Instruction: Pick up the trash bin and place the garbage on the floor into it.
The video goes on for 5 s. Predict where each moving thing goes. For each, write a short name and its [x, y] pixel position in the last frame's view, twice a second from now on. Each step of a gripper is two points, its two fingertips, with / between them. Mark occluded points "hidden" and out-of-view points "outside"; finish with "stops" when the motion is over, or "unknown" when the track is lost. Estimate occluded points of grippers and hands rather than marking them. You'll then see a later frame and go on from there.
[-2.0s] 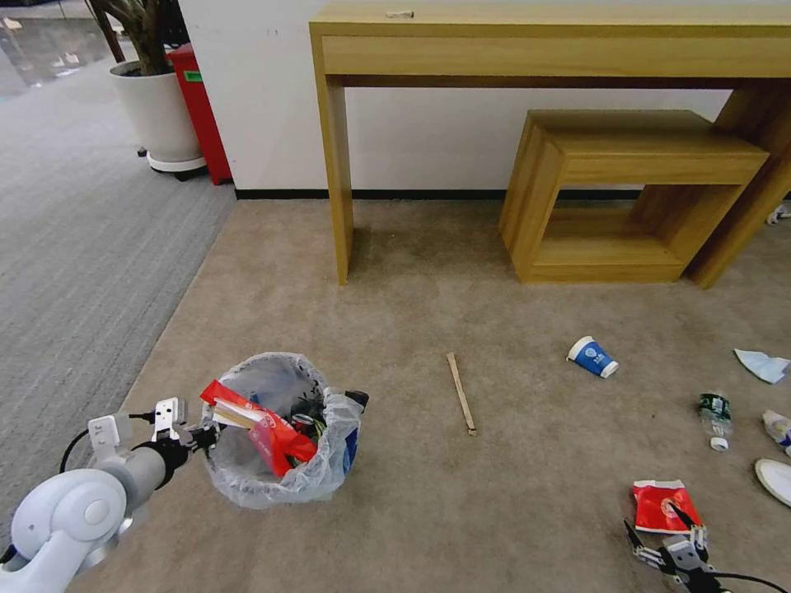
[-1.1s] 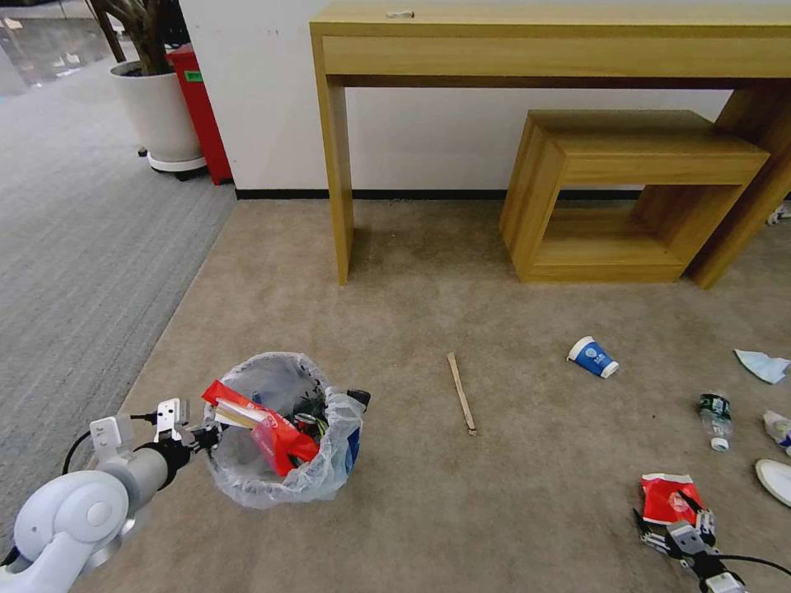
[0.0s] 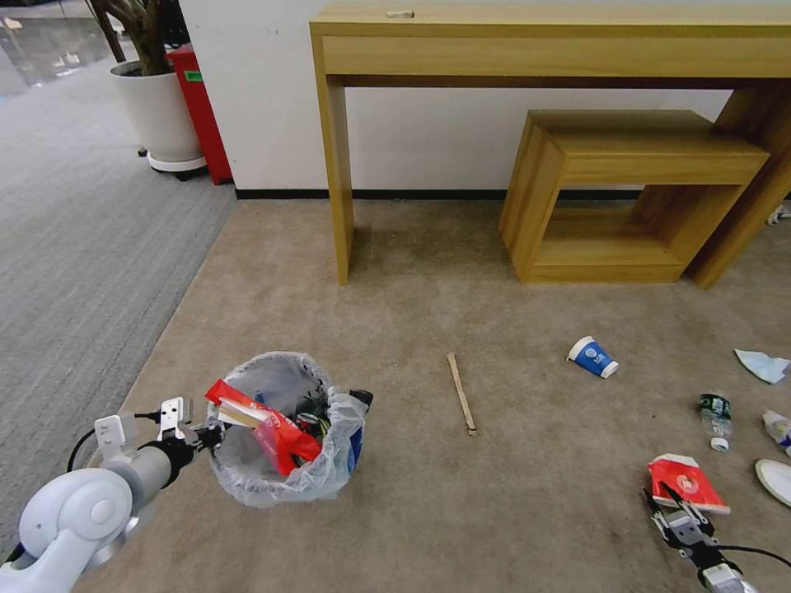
trash bin with plastic liner: [287, 429] [290, 430] [293, 431] [293, 434] [296, 439] [302, 446] [307, 452] [311, 452] [315, 452] [319, 452] [324, 450]
red and white paper bag: [685, 484] [685, 476] [687, 473] [674, 468] [654, 441] [628, 400] [599, 361] [552, 333] [506, 305] [458, 283] [407, 282]
robot's left gripper: [235, 419]/[235, 418] [238, 419]/[238, 419] [240, 420]/[241, 420] [242, 423]/[242, 423] [244, 427]/[245, 427] [250, 434]/[251, 434] [255, 438]/[255, 438] [260, 438]/[260, 438] [264, 440]/[264, 440] [267, 436]/[268, 436] [274, 436]/[274, 436]
robot's right gripper: [664, 485]/[647, 492] [660, 486]/[656, 487] [662, 482]/[662, 482] [662, 478]/[662, 478] [644, 463]/[643, 463] [630, 416]/[630, 416] [605, 376]/[605, 377] [578, 342]/[578, 342] [533, 311]/[533, 311] [484, 296]/[483, 296] [436, 296]/[435, 296]

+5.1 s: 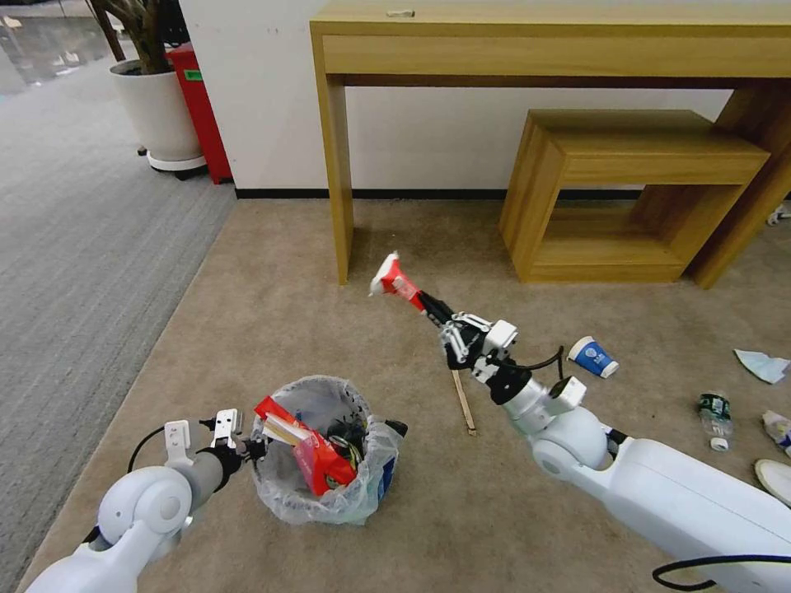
trash bin with plastic liner: [325, 450] [330, 441] [334, 429] [335, 421] [334, 416] [335, 418] [334, 418] [334, 418] [334, 418] [332, 421] [324, 426]
red and white paper bag: [397, 282] [356, 301] [316, 325] [293, 355] [288, 379] [294, 392] [310, 403] [326, 414] [339, 424] [339, 430] [331, 433]
robot's left gripper: [275, 435]/[275, 435] [279, 427]/[279, 427] [285, 413]/[285, 413] [288, 407]/[288, 407] [290, 402]/[290, 402] [291, 403]/[291, 403] [293, 405]/[293, 405] [291, 404]/[291, 404] [288, 404]/[289, 404] [284, 407]/[284, 407] [277, 413]/[277, 413]
robot's right gripper: [425, 296]/[425, 296] [385, 311]/[384, 311] [344, 337]/[344, 337] [322, 365]/[322, 366] [314, 389]/[314, 390] [317, 400]/[317, 400] [320, 400]/[320, 400] [328, 390]/[313, 413] [343, 378]/[312, 428] [380, 316]/[341, 356] [443, 262]/[399, 290]

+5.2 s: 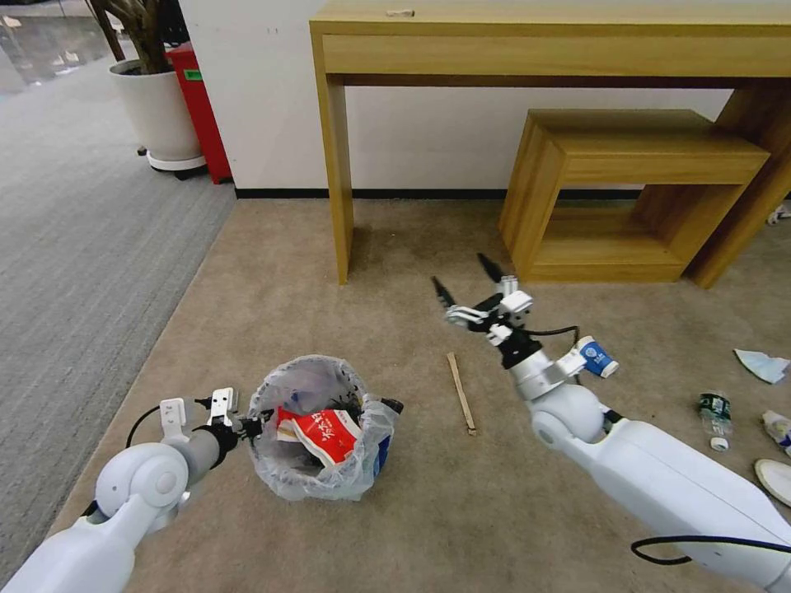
trash bin with plastic liner: [321, 427] [303, 421] [295, 418] [288, 415] stops
red and white paper bag: [328, 435] [311, 429] [305, 424] [298, 419] stops
flat wooden stick: [461, 393] [461, 393] [461, 393] [461, 393] [461, 395] [461, 397] [463, 407] [465, 421] [468, 438] [471, 460] [473, 480]
robot's left gripper: [272, 413]/[273, 413] [255, 409]/[255, 409] [246, 404]/[246, 404] [236, 402]/[236, 402] [231, 404]/[232, 404] stops
robot's right gripper: [479, 257]/[433, 280] [549, 266]/[500, 283] [603, 301]/[551, 312] [644, 328]/[588, 336] [657, 340]/[599, 346] [656, 343]/[599, 350] [652, 342]/[596, 349] [648, 341]/[593, 349] stops

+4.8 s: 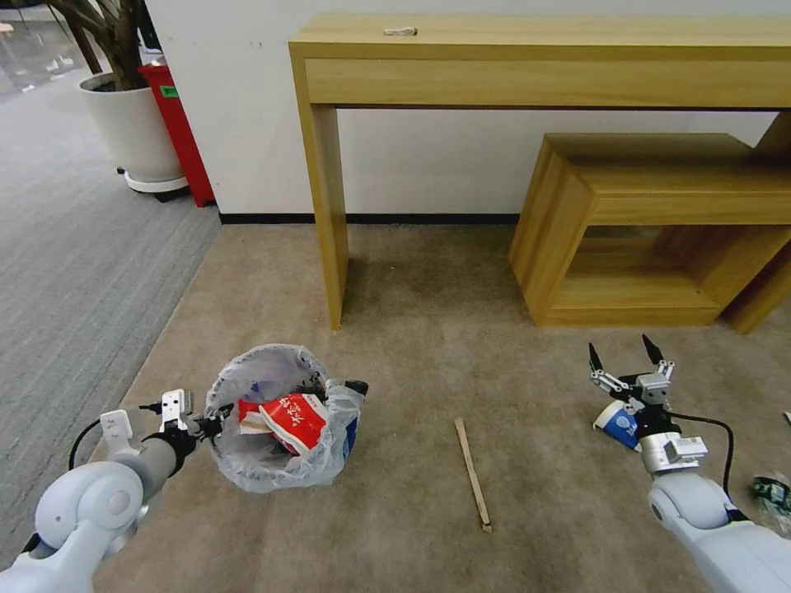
robot's right gripper: [644, 338]/[591, 346] [632, 344]/[579, 356] [579, 378]/[537, 402] [549, 414]/[516, 446] [527, 452]/[499, 490] [521, 480]/[493, 518] [523, 490]/[495, 525] [514, 501]/[486, 536] [508, 508]/[480, 543] [502, 513]/[474, 547] [497, 513]/[469, 547]

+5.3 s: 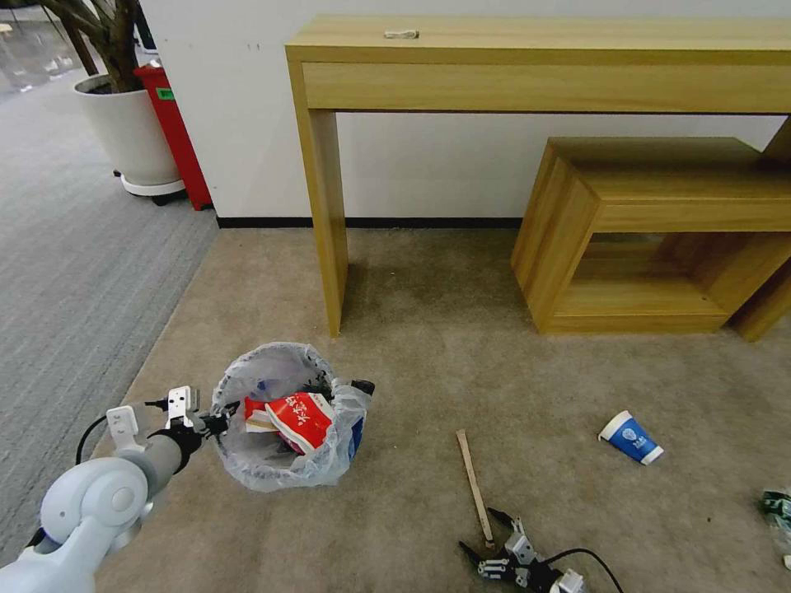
trash bin with plastic liner: [290, 415] [292, 415] [293, 416] [295, 418] [294, 418] [296, 418] [299, 418] [303, 419] [302, 419] [302, 419] [307, 430]
red and white paper bag: [302, 420] [303, 419] [304, 420] [307, 421] [305, 420] [307, 421] [311, 421] [314, 421] [313, 421] [313, 421] [317, 435]
flat wooden stick: [475, 489] [475, 489] [475, 489] [475, 489] [471, 489] [469, 489] [470, 489] [471, 488] [467, 486] [463, 484] [490, 459]
robot's left gripper: [238, 405]/[238, 405] [239, 405]/[239, 405] [241, 405]/[241, 405] [243, 406]/[243, 406] [243, 406]/[243, 406] [245, 407]/[245, 407] [249, 408]/[250, 408] [251, 407]/[251, 407] [249, 406]/[249, 406] [250, 406]/[250, 406] [251, 416]/[252, 415]
robot's right gripper: [490, 511]/[462, 545] [486, 516]/[459, 551] [486, 518]/[458, 553] [485, 518]/[457, 553] [479, 517]/[452, 550] [476, 519]/[459, 541] [478, 521]/[463, 539] [481, 518]/[466, 534] [475, 525]/[475, 526] [481, 524]/[481, 524] [504, 505]/[504, 505]

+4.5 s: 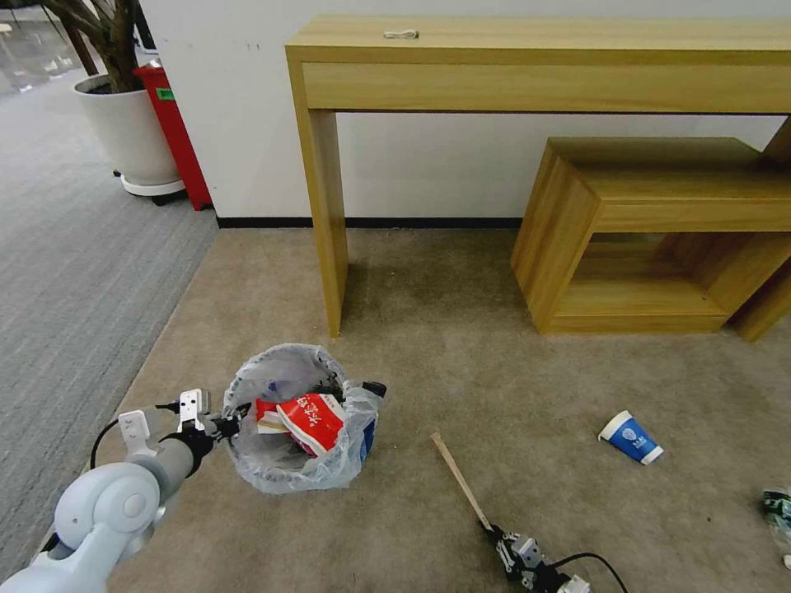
trash bin with plastic liner: [302, 419] [307, 430] [316, 444] [315, 449] [314, 449] [315, 448] [319, 448] [322, 447] [325, 446] [326, 442] [327, 439]
red and white paper bag: [313, 421] [317, 435] [325, 450] [322, 456] [321, 456] [322, 456] [326, 455] [331, 455] [334, 452] [336, 449] [337, 445]
flat wooden stick: [463, 484] [490, 459] [504, 430] [503, 390] [481, 344] [453, 305] [411, 297] [369, 289] [329, 299] [295, 321] [278, 339]
robot's left gripper: [250, 406]/[250, 406] [251, 416]/[252, 415] [264, 431]/[264, 431] [259, 431]/[259, 431] [260, 430]/[260, 430] [262, 429]/[262, 429] [268, 429]/[269, 429] [272, 429]/[272, 429] [274, 428]/[274, 428] [276, 425]/[276, 425] [279, 421]/[279, 421]
robot's right gripper: [481, 524]/[481, 524] [504, 505]/[504, 505] [524, 479]/[523, 479] [526, 434]/[526, 435] [513, 389]/[513, 389] [480, 353]/[480, 353] [458, 327]/[458, 327] [397, 336]/[397, 336] [363, 354]/[363, 354] [329, 375]/[329, 375] [321, 393]/[321, 393]

